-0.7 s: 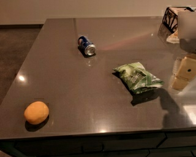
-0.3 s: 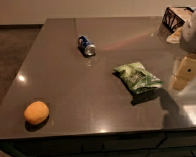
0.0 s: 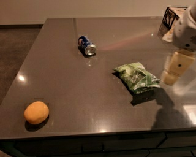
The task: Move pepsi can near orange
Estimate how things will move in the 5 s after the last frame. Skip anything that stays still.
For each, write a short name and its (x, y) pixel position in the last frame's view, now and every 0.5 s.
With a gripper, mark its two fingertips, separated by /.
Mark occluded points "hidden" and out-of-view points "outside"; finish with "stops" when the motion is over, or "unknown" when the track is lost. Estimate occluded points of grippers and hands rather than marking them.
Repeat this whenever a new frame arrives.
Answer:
blue pepsi can: (87, 46) (87, 46) (87, 46) (87, 46) (87, 46) (87, 46) (87, 46) (87, 46) (87, 46) (84, 47) (82, 50)
robot gripper: (164, 84)/(183, 56) (138, 73)/(156, 47) (115, 65)/(135, 41) (99, 60)/(119, 37) (88, 58)/(111, 37) (79, 56)/(104, 37) (75, 55)/(102, 38) (75, 53)/(100, 40) (81, 52)/(94, 44) (80, 51)/(91, 44) (80, 55)/(89, 47)

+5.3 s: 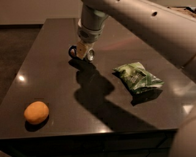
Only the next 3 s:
blue pepsi can: (81, 53) (79, 64) (75, 76) (69, 85) (65, 90) (62, 93) (61, 94)
robot gripper: (79, 58)/(87, 50) (79, 69)/(84, 59) (77, 82)/(81, 70) (72, 91)/(77, 79) (68, 97)/(73, 84) (66, 100)/(71, 86) (66, 101)/(71, 87)

